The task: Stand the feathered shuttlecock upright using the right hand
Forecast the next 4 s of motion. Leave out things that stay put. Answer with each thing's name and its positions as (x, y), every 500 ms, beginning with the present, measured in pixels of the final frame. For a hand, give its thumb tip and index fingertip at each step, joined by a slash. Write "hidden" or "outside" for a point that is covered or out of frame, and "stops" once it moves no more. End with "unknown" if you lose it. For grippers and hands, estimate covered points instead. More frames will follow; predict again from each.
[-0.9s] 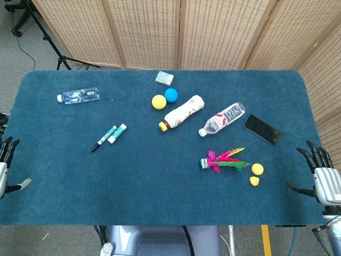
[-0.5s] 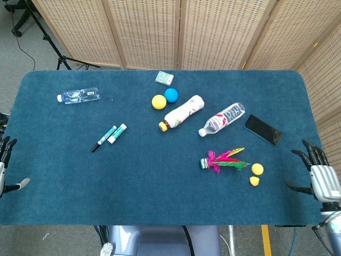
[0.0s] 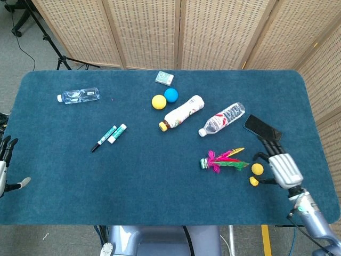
colorful feathered shuttlecock: (222, 161) (222, 161) (221, 160) (222, 161) (222, 166) (214, 169) (203, 168) (196, 164) (192, 161)
right robot hand: (255, 178)/(254, 159) (239, 170)/(240, 155) (238, 168)/(237, 159) (237, 163)/(237, 158) (231, 163)/(230, 159) (215, 164)/(212, 157) (209, 166)/(194, 143) (223, 163)/(215, 129) (234, 161)/(233, 122)

